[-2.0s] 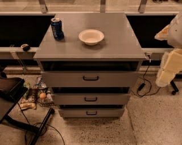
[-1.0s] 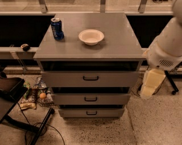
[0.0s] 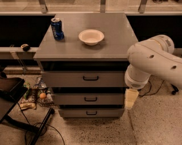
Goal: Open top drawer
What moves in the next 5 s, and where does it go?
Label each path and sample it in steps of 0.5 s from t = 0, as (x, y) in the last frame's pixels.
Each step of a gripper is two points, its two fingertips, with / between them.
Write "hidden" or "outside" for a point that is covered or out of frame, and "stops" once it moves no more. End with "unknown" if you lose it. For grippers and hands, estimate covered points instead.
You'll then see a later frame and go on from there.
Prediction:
grey top drawer: (91, 71) (91, 71) (91, 71) (91, 71) (91, 71) (91, 74) (91, 78) stops
robot gripper with yellow fingers: (128, 108)/(127, 103) (122, 104)/(121, 98) (118, 100)/(117, 94) (115, 96)/(115, 90) (115, 93)/(115, 86) (119, 88)/(119, 84) (121, 91)/(121, 87) (120, 92)/(120, 87) (119, 92)/(119, 87) (120, 98)/(120, 91) (121, 103)/(121, 96)

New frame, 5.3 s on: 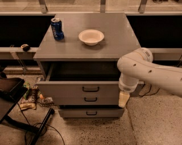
grey top drawer: (91, 77) (91, 81) (91, 83) (91, 84) (91, 86) (91, 88) stops
robot gripper with yellow fingers: (121, 107)/(121, 99) (125, 103)/(124, 98) (126, 101)/(125, 98) (127, 103)/(126, 99) (129, 106)/(128, 103) (131, 110)/(130, 107) (130, 114)/(129, 109) (129, 117)/(128, 110) (129, 118)/(129, 111) (130, 117)/(129, 111) (131, 116)/(130, 110)

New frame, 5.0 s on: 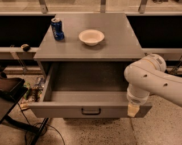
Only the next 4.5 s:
grey top drawer: (91, 89) (91, 89) (91, 91) (91, 92) (91, 93) (91, 94) stops
robot gripper with yellow fingers: (131, 116)/(130, 110) (133, 113)/(132, 110) (134, 116)/(133, 112) (135, 117)/(134, 114) (136, 119)/(135, 116) (138, 121)/(136, 118) (138, 122)/(137, 119) (138, 126)/(136, 119) (149, 125)/(147, 118) (160, 123)/(158, 116)

